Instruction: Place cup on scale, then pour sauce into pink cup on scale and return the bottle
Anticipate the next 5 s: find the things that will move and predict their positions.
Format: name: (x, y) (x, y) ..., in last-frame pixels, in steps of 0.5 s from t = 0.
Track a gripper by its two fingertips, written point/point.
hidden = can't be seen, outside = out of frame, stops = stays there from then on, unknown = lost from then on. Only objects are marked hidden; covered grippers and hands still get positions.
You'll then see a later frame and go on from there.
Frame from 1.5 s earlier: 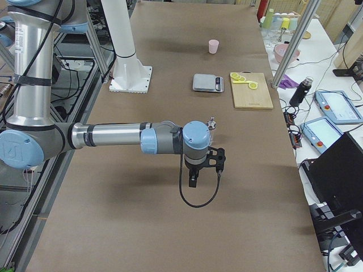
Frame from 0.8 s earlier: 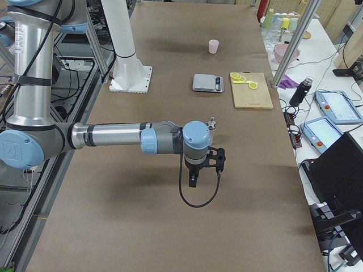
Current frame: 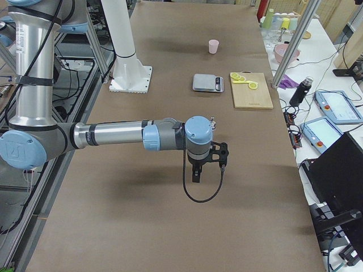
robot's left gripper: outside outside outside outside outside outside (214, 5)/(218, 10) (214, 26)/(217, 32) (213, 35)/(216, 40) (210, 39)/(213, 44) (210, 41)/(212, 45)
robot's right gripper: (199, 158)/(197, 178) (200, 156)/(198, 176) (202, 155)/(200, 175) (202, 152)/(201, 172) stops

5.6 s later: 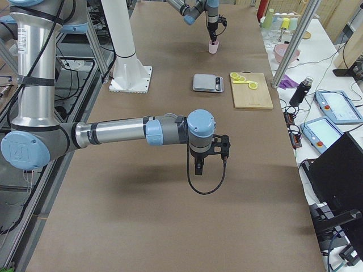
pink plastic cup: (213, 46) (213, 46) (213, 46) (214, 43) (216, 38) (217, 38) (215, 50) (213, 62) (211, 71) (209, 72) (207, 74)
robot's left gripper: (212, 44)/(213, 46) (212, 44)/(213, 46) (212, 43)/(213, 45) (211, 43)/(212, 45) (213, 40)/(213, 41) (217, 30)/(217, 30) (215, 38)/(215, 38) (213, 56)/(213, 56) (206, 69)/(206, 69) (203, 71)/(204, 71) (201, 66)/(206, 70)

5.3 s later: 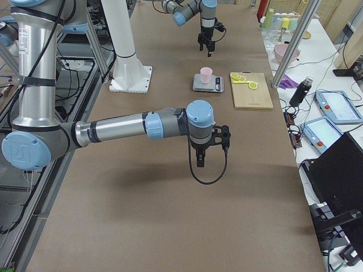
robot's left gripper: (201, 53)/(209, 59) (201, 42)/(208, 47) stops
robot's right gripper: (201, 144)/(201, 163) (199, 117)/(200, 135) (202, 105)/(204, 120) (206, 102)/(208, 117) (202, 112)/(206, 126) (198, 114)/(202, 129) (199, 113)/(203, 127) (198, 125)/(203, 139) (196, 130)/(200, 142) (198, 128)/(202, 139) (200, 128)/(205, 139)

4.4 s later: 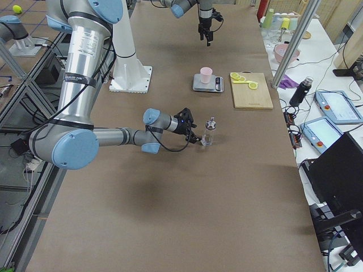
clear glass sauce bottle with metal spout: (209, 133) (209, 133) (209, 133) (209, 133) (209, 133) (209, 133) (213, 130) (219, 124) (225, 118) (230, 96) (226, 87)
robot's right gripper: (197, 128)/(201, 140) (200, 128)/(205, 139) (202, 130)/(207, 141) (206, 129)/(211, 140) (209, 128)/(214, 139) (211, 127)/(216, 138) (214, 127)/(218, 135) (220, 124)/(225, 133) (227, 117)/(232, 125) (233, 95)/(240, 99) (226, 86)/(232, 87)

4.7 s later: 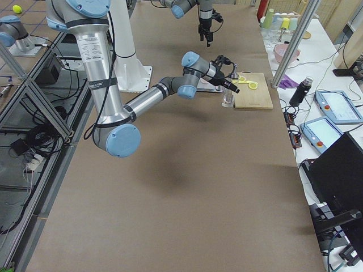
clear glass sauce bottle with metal spout: (231, 88) (224, 86) (217, 84) (212, 83) (212, 83) (212, 83) (212, 83) (213, 82) (213, 81) stops
robot's left gripper: (202, 42)/(208, 48) (202, 42)/(208, 48) (202, 43)/(208, 48) (202, 43)/(208, 48) (202, 43)/(207, 49) (202, 43)/(207, 49) (203, 41)/(208, 47) (205, 39)/(208, 45) (204, 35)/(207, 41) stops
robot's right gripper: (232, 89)/(238, 93) (224, 84)/(230, 84) (218, 84)/(223, 80) (213, 85)/(218, 80) (214, 87)/(217, 81) (214, 87)/(218, 80) (215, 86)/(218, 78) (215, 86)/(219, 78) (216, 85)/(219, 76) (217, 82)/(220, 72) (217, 81)/(220, 72)

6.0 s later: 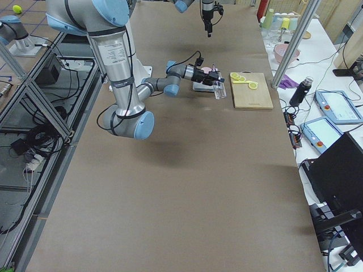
clear glass sauce bottle with metal spout: (218, 85) (224, 94) (225, 103) (227, 111) (228, 120) (226, 128) (224, 135) (223, 138) (223, 141) (223, 142) (222, 144)
robot's left gripper: (206, 32)/(209, 38) (210, 28)/(210, 34) (215, 12)/(213, 19) outside/(214, 5) stops
robot's right gripper: (220, 85)/(224, 82) (226, 94)/(230, 93) (231, 98)/(236, 100) (232, 105)/(236, 110) (232, 117)/(235, 126) (231, 127)/(234, 136) (229, 132)/(231, 140) (228, 135)/(230, 144) (228, 136)/(230, 145) (227, 140)/(229, 148) (226, 141)/(229, 150)

